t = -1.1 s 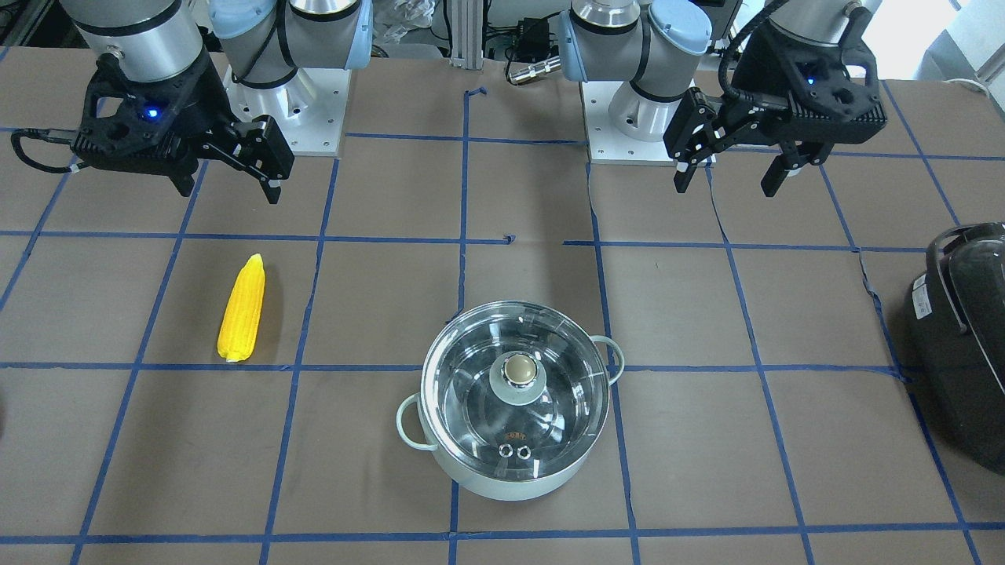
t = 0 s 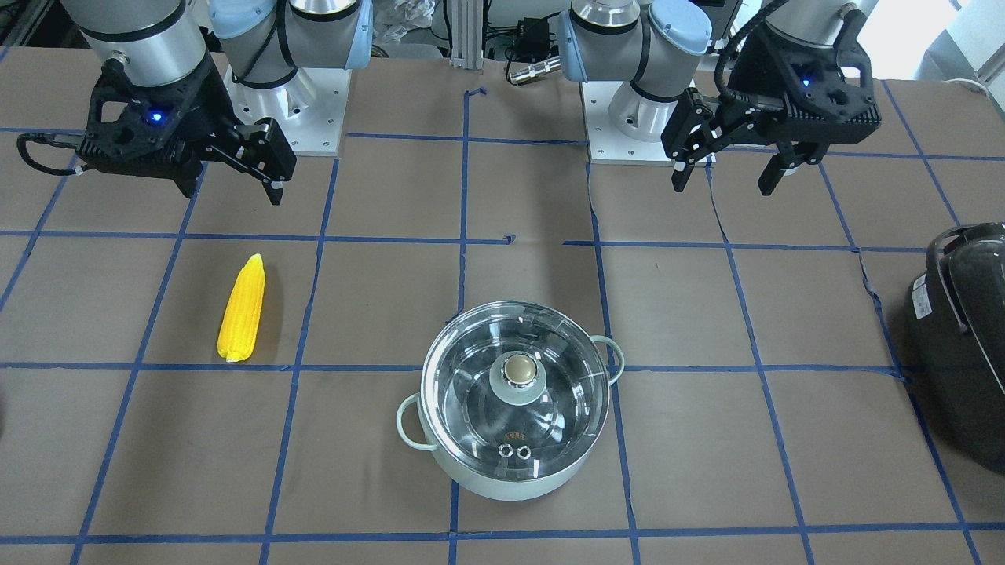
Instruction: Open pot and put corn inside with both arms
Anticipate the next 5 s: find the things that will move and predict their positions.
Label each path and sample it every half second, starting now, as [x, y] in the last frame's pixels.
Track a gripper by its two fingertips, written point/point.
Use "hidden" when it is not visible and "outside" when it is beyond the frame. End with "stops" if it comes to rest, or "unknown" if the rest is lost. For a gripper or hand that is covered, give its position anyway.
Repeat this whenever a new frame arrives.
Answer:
glass pot lid with knob: [515, 388] [515, 388] [515, 388] [515, 388] [515, 388] [515, 388] [513, 388] [511, 388] [559, 385] [660, 380] [761, 375]
left gripper: [276, 204]/[188, 196] [277, 204]/[189, 196] [277, 203]/[189, 195] [278, 202]/[190, 195] [242, 212]/[155, 201] [203, 223]/[117, 209] [222, 255]/[144, 246] [241, 288]/[172, 283] [253, 307]/[194, 306] [257, 312]/[209, 312] [261, 317]/[223, 318]
right gripper: [678, 191]/[765, 195] [664, 230]/[750, 232] [649, 268]/[736, 269] [634, 307]/[722, 307] [563, 357]/[651, 358] [489, 407]/[576, 411] [493, 398]/[559, 400] [497, 387]/[542, 389] [551, 378]/[586, 379] [657, 371]/[693, 372] [764, 365]/[801, 365]

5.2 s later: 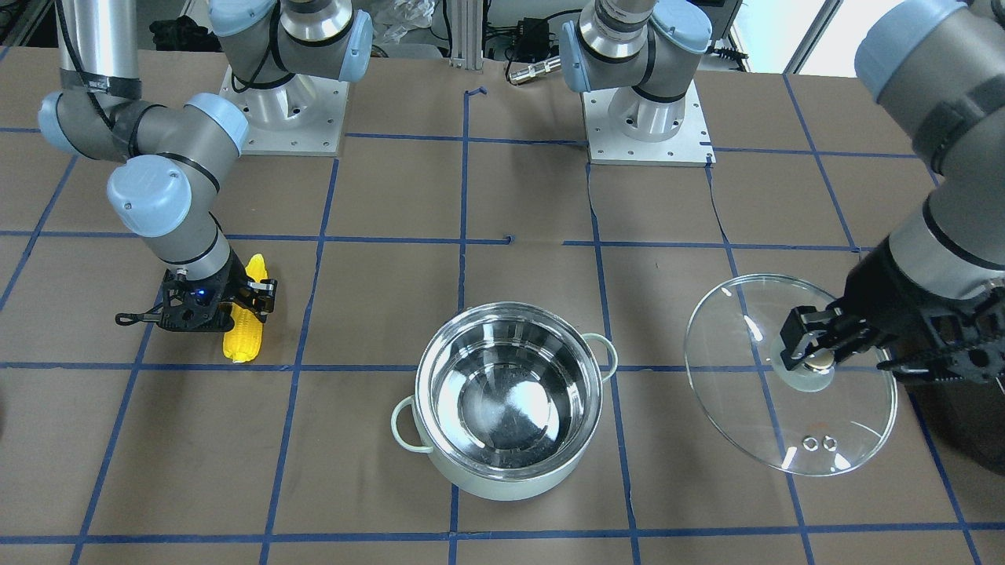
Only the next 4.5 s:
yellow corn cob: [247, 309] [288, 319] [329, 329] [380, 345] [442, 367] [503, 389] [504, 402] stops
glass pot lid with knob: [791, 374] [785, 384] [778, 395] [773, 400] stops
left gripper: [262, 319]/[228, 320] [307, 327]/[268, 326] [351, 335]/[308, 333] [404, 353]/[358, 350] [465, 380]/[418, 379] [527, 408]/[478, 408] [546, 394]/[464, 391] [440, 349]/[352, 344] [364, 293]/[275, 285] [303, 235]/[214, 225]
right gripper: [796, 363]/[834, 363] [787, 374]/[823, 375] [779, 386]/[813, 388] [774, 389]/[815, 389] [774, 381]/[830, 380] [774, 374]/[845, 371] [730, 287]/[807, 279] [681, 226]/[763, 224] [662, 206]/[746, 206] [653, 198]/[737, 198]

